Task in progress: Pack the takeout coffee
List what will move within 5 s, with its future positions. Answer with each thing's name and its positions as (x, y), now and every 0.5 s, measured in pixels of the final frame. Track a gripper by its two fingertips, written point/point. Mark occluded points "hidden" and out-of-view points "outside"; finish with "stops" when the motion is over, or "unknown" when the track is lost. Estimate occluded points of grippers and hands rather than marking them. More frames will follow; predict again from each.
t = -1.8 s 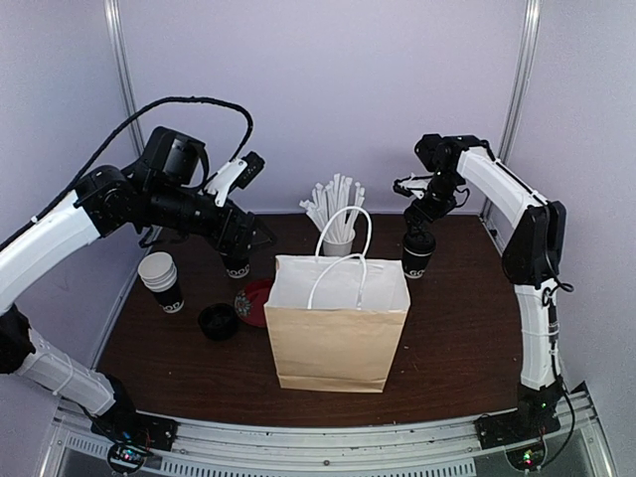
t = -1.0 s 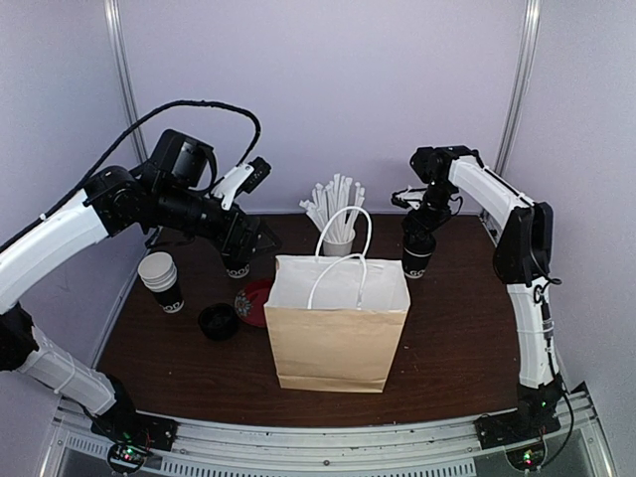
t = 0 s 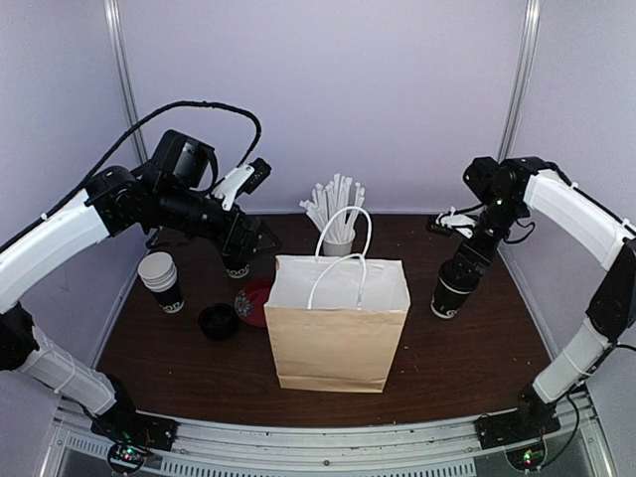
black lidded coffee cup: (453, 290) (455, 331) (456, 344) (457, 346) (459, 344) (461, 334) (456, 281) (436, 220) (397, 228) (375, 259) (358, 272)
brown paper bag: (336, 322) (336, 322) (336, 322) (336, 322) (336, 322) (336, 322) (336, 322) (334, 319) (323, 301) stops
robot's left gripper: (255, 229)/(281, 247) (256, 231)/(283, 247) (257, 232)/(284, 249) (259, 234)/(285, 250) (259, 234)/(285, 250) (265, 229)/(290, 246) (305, 210)/(325, 227) (342, 220)/(342, 220) (320, 202)/(320, 202) (322, 211)/(322, 211) (317, 216)/(328, 222)
robot's right gripper: (455, 282)/(465, 264) (459, 325)/(459, 302) (461, 342)/(457, 313) (467, 346)/(462, 317) (465, 347)/(459, 317) (469, 335)/(464, 306) (470, 290)/(470, 257) (458, 218)/(463, 184) (433, 210)/(425, 172) (402, 263)/(393, 221) (374, 290)/(361, 245)

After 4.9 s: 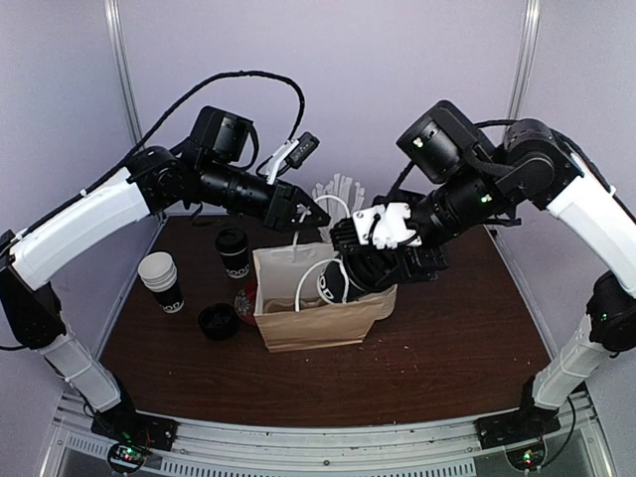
black lidded coffee cup: (358, 272) hidden hidden hidden (350, 333) hidden hidden hidden hidden hidden hidden
brown paper bag: (319, 295) (324, 317) (328, 339) (329, 346) (329, 345) (330, 343) (331, 337) (331, 333) (331, 329) stops
cardboard cup carrier: (312, 318) (314, 326) (317, 334) (318, 336) (317, 335) (318, 334) (318, 333) (318, 332) (318, 330) hidden hidden
robot's left gripper: (320, 217)/(329, 222) (260, 196)/(283, 216) (272, 259)/(298, 271) (283, 266)/(306, 276) (293, 281)/(311, 288) (296, 286)/(313, 293) (300, 294)/(316, 299) (301, 296)/(316, 301) (301, 296)/(315, 300) (301, 296)/(315, 300) (287, 290)/(304, 295)
robot's right gripper: (378, 283)/(366, 238) (375, 334)/(351, 295) (384, 348)/(357, 315) (382, 355)/(358, 320) (375, 354)/(354, 321) (368, 343)/(349, 310) (361, 332)/(347, 298) (355, 333)/(342, 300) (352, 332)/(341, 299) (348, 331)/(337, 298) (346, 336)/(334, 304)

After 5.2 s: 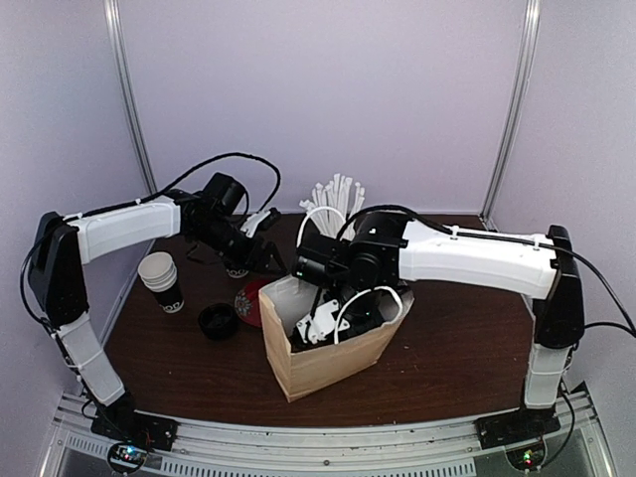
brown paper bag: (333, 331) (340, 348) (339, 345) (339, 344) (339, 343) (338, 338) (342, 335) (355, 342) (368, 349) stops
robot's left gripper: (268, 271)/(286, 274) (259, 267)/(278, 271) (258, 262)/(276, 266) (249, 253)/(268, 259) (245, 256)/(264, 262) (244, 257)/(264, 263) (244, 233)/(262, 239) (249, 220)/(263, 225) (306, 235)/(319, 243) (328, 241)/(340, 244) (336, 240)/(347, 242)
robot's right gripper: (357, 350)/(342, 319) (373, 370)/(356, 341) (368, 366)/(353, 339) (365, 367)/(354, 338) (365, 368)/(356, 337) (363, 361)/(352, 321) (358, 346)/(342, 299) (357, 332)/(346, 294) (362, 309)/(344, 264) (377, 311)/(356, 265) (407, 271)/(386, 226)

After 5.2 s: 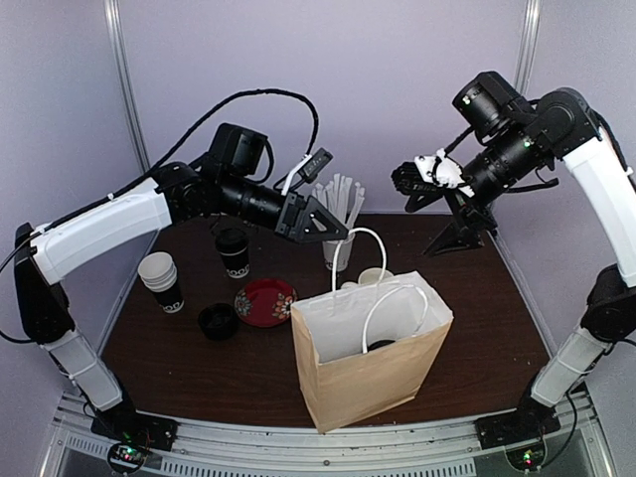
black lidded coffee cup: (383, 364) (383, 364) (358, 334) (346, 324) (343, 344) hidden hidden hidden hidden hidden hidden
brown paper bag: (368, 349) (368, 349) (342, 317) (325, 308) (322, 347) (324, 383) (326, 397) (325, 397) (324, 397) (324, 395) (328, 381)
cardboard cup carrier: hidden hidden (320, 325) (319, 326) (319, 341) hidden hidden hidden hidden hidden hidden
robot's left gripper: (335, 233)/(346, 235) (339, 237)/(350, 240) (353, 232)/(354, 232) (342, 260)/(342, 260) (333, 305)/(333, 306) (330, 316)/(330, 317) (339, 255)/(339, 255) (314, 279)/(319, 294) (304, 451)/outside (329, 470)/outside (335, 419)/(335, 419)
robot's right gripper: (426, 255)/(409, 211) (447, 260)/(440, 223) (441, 252)/(438, 216) (438, 256)/(437, 222) (435, 256)/(435, 222) (431, 258)/(431, 225) (434, 262)/(433, 229) (423, 302)/(418, 273) (430, 313)/(427, 283) (437, 317)/(434, 285) (435, 317)/(432, 285)

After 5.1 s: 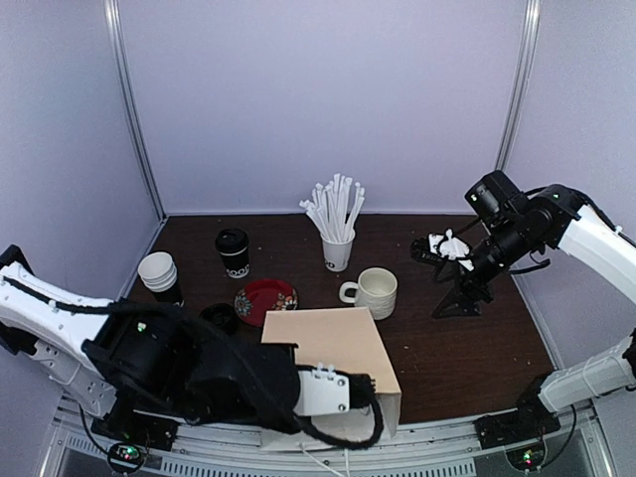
brown paper bag: (329, 378) (322, 317) (324, 301) (324, 306) (319, 315) (330, 337) (337, 336) (345, 330) (352, 331) stops
robot's left gripper: (328, 378)/(328, 379) (311, 285)/(311, 285) (319, 242)/(319, 242) (321, 240)/(321, 240) (317, 244)/(317, 244) (316, 255)/(317, 255) (325, 234)/(325, 234) (328, 232)/(333, 238) (265, 200)/(289, 234) (215, 209)/(247, 226) (213, 226)/(244, 235)
robot's right gripper: (434, 316)/(432, 284) (435, 307)/(429, 273) (415, 339)/(397, 299) (352, 312)/(346, 274) (335, 275)/(335, 275) (351, 286)/(351, 285) (356, 282)/(356, 282) (364, 292)/(361, 278) (393, 314)/(375, 270) (458, 281)/(446, 235) (461, 289)/(457, 249)

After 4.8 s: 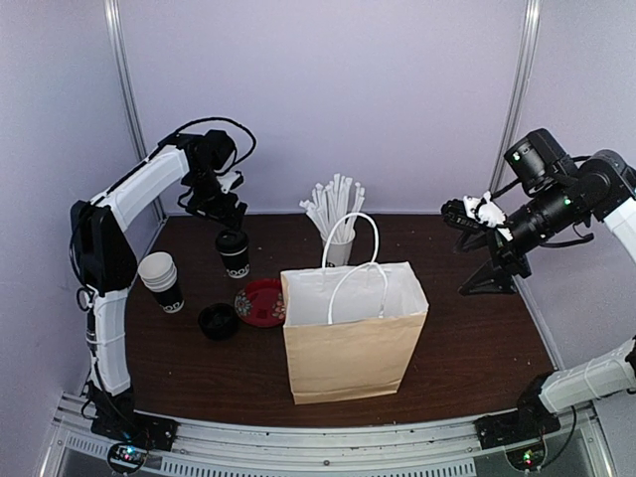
black lidded coffee cup: (234, 253) (234, 253) (234, 253) (235, 253) (231, 263) (240, 325) (247, 357) (251, 362) stops
robot's left gripper: (210, 221)/(241, 231) (213, 232)/(243, 240) (219, 234)/(246, 240) (223, 236)/(245, 240) (210, 217)/(234, 229) (223, 304)/(242, 325) (236, 328)/(255, 350) (237, 333)/(261, 361) (233, 332)/(256, 360) (237, 334)/(256, 364) (240, 336)/(257, 365)
robot's right gripper: (462, 292)/(456, 251) (458, 289)/(454, 250) (454, 291)/(450, 253) (451, 292)/(447, 255) (447, 286)/(445, 251) (440, 277)/(439, 244) (439, 277)/(437, 245) (438, 280)/(437, 248) (439, 285)/(437, 253) stops

